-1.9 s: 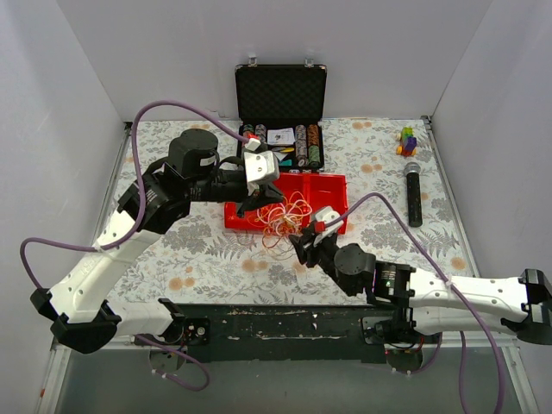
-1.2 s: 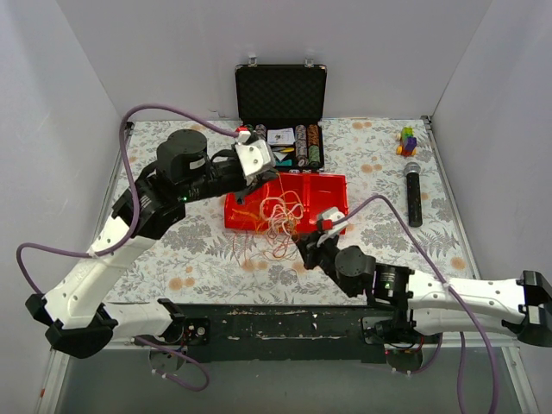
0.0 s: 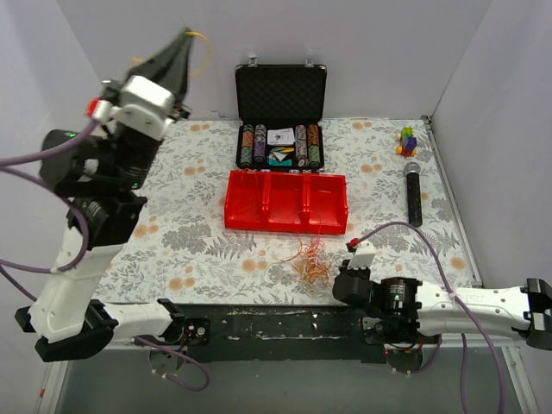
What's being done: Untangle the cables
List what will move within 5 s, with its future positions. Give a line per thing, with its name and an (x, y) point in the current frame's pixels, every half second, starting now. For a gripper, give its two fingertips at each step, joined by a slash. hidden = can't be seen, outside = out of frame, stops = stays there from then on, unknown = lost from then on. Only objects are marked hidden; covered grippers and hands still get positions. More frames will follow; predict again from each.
yellow cable: (179, 57) (296, 129) (304, 168) (292, 167) (297, 177) (288, 174) (287, 180) (286, 198) (300, 201) stops
robot's left gripper: (191, 27)/(195, 29) (283, 115)/(284, 117) (302, 141)/(303, 144) (297, 124)/(299, 126) (296, 134)/(297, 135) (287, 132)/(288, 133) (285, 132)/(286, 134) (296, 171)/(297, 173) (292, 177)/(301, 196) (286, 174)/(295, 208) (295, 220)/(296, 251)
robot's right gripper: (337, 279)/(337, 279) (318, 291)/(318, 291) (319, 291)/(319, 291) (319, 290)/(319, 290) (321, 289)/(321, 289) stops

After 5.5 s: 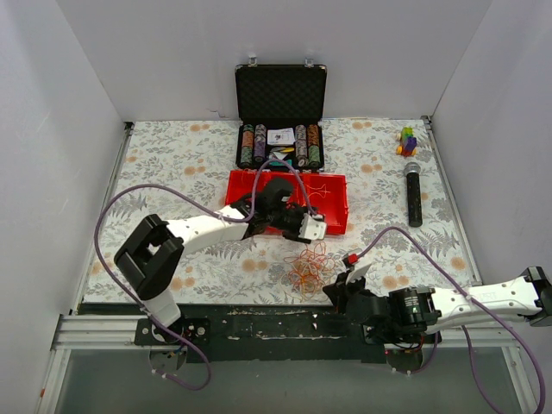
orange cable: (308, 264) (308, 264) (309, 265) (324, 223) (294, 231) (305, 230) (295, 233) (285, 249) (293, 229) (316, 160) (285, 100)
white cable: (306, 270) (306, 270) (308, 270) (326, 223) (294, 233) (308, 227) (296, 231) (284, 249) (284, 244) (290, 262) (294, 270)
tangle of thin orange and yellow cables: (309, 268) (309, 270) (309, 271) (324, 225) (294, 233) (306, 231) (295, 234) (284, 251) (288, 247) (295, 262) (303, 274)
robot's left gripper: (317, 224)/(314, 237) (324, 225)/(318, 238) (319, 231)/(318, 233) (323, 185)/(323, 187) (304, 174)/(304, 177) (305, 189)/(305, 191) (318, 198)/(318, 201) (316, 199)/(316, 202) (317, 159)/(318, 162) (297, 77)/(299, 80) (270, 21)/(273, 23)
robot's right gripper: (325, 288)/(325, 288) (325, 287)/(325, 287) (324, 287)/(324, 287) (327, 285)/(330, 284) (311, 260)/(332, 251) (298, 258)/(320, 245) (300, 240)/(323, 228) (292, 240)/(292, 240) (301, 240)/(301, 240) (306, 269)/(308, 268) (310, 278)/(316, 275)

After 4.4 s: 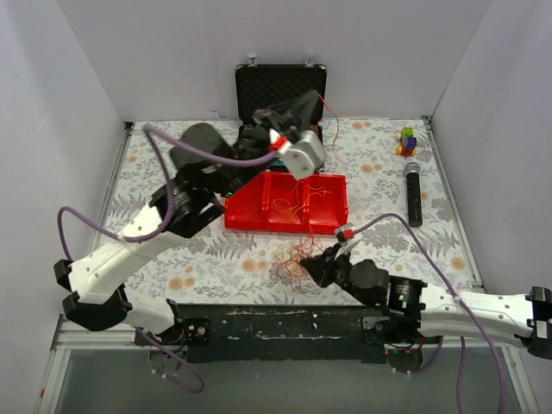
orange cable: (321, 168) (289, 109) (303, 137) (264, 134) (261, 145) (260, 148) (257, 147) (250, 156) (250, 159) (248, 203) (246, 207)
white cable: (290, 260) (293, 269) (297, 272) (297, 273) stops
tangle of thin orange and yellow cables: (294, 260) (302, 273) (304, 276) (306, 276) (306, 276) (306, 276) (306, 279) stops
robot's left gripper: (316, 92)/(317, 95) (258, 31)/(261, 34) (293, 76)/(295, 79) (254, 75)/(255, 77) (252, 74)/(253, 76) (252, 80)/(254, 82) (251, 71)/(253, 73) (243, 87)/(245, 89) (245, 87)/(247, 89) (244, 151)/(246, 153) (250, 151)/(251, 152)
robot's right gripper: (302, 259)/(303, 258) (309, 276)/(314, 273) (313, 279)/(315, 278) (315, 278)/(316, 278) (315, 278)/(316, 278) (315, 278)/(316, 278) (315, 280)/(316, 280) stops

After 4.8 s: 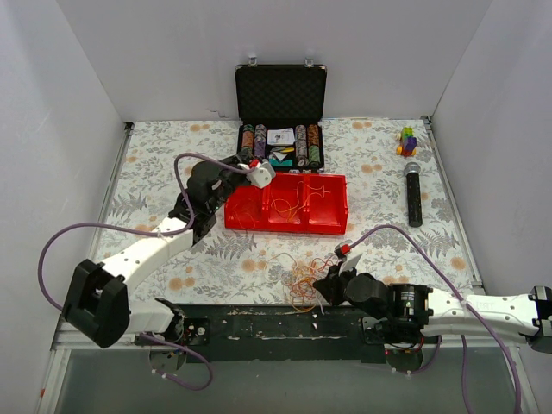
orange cable: (246, 206) (247, 208) (247, 209) (247, 209) (247, 207) (247, 205) (247, 205) (247, 199) (248, 191) stops
robot's left gripper: (247, 150)/(248, 151) (252, 154)/(253, 155) (255, 174)/(256, 176) (255, 165)/(261, 182) (236, 181)/(241, 208) (240, 218)/(236, 246) (245, 226)/(239, 245) (247, 219)/(245, 226) (252, 194)/(252, 197) (252, 192)/(253, 196) (258, 200)/(259, 215)

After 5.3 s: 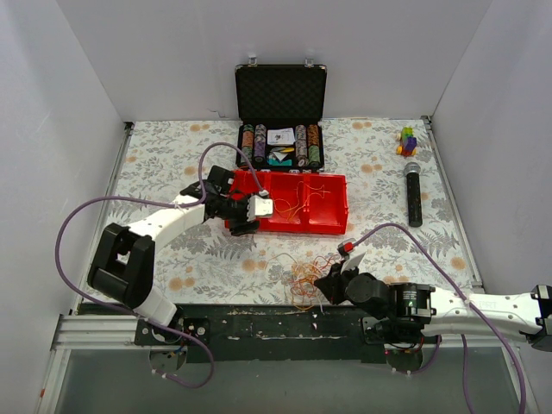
white cable: (298, 276) (298, 276) (298, 276) (297, 276) (295, 276) (292, 275) (290, 270) (289, 261) (295, 226) (291, 207) (289, 193)
tangle of thin orange and yellow cables: (308, 281) (308, 281) (308, 281) (307, 281) (301, 281) (295, 280) (294, 275) (294, 268) (295, 259) (288, 248) (279, 240)
robot's left gripper: (257, 217)/(257, 232) (257, 198)/(259, 211) (252, 193)/(254, 204) (248, 174)/(255, 202) (285, 220)/(278, 256) (291, 249)/(284, 269) (293, 260)/(293, 262) (296, 234)/(296, 237) (287, 189)/(288, 191) (285, 159)/(286, 162) (289, 150)/(290, 153)
robot's right gripper: (316, 281)/(316, 280) (316, 281)/(317, 280) (316, 281)/(317, 280) (316, 281)/(317, 280) (307, 280)/(308, 279) (300, 279)/(300, 278) (296, 277)/(297, 277) (302, 270)/(304, 269) (307, 289)/(324, 279) (304, 272)/(322, 261) (275, 264)/(293, 249)

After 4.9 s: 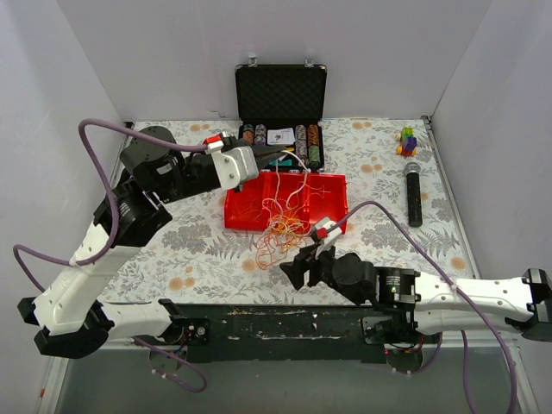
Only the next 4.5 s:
white cable: (287, 192) (294, 194) (296, 193) (287, 173) (252, 139) (234, 145) (272, 170) (290, 177) (285, 182) (285, 185)
tangle of thin orange and yellow cables: (280, 239) (273, 242) (278, 241) (287, 246) (267, 232) (240, 249) (247, 266) (271, 270) (265, 271) (267, 272)
robot's left gripper: (286, 149)/(287, 152) (293, 155)/(294, 158) (293, 155)/(294, 158) (290, 138)/(291, 141) (218, 17)/(222, 20) (207, 48)/(211, 52) (279, 114)/(280, 118) (281, 124)/(283, 128) (279, 132)/(280, 136) (280, 137)/(281, 141)
robot's right gripper: (281, 264)/(299, 250) (277, 252)/(287, 244) (277, 241)/(291, 232) (282, 244)/(282, 243) (311, 284)/(311, 284) (288, 265)/(305, 253) (273, 257)/(292, 239) (271, 251)/(290, 234) (279, 244)/(299, 226) (270, 242)/(288, 224)

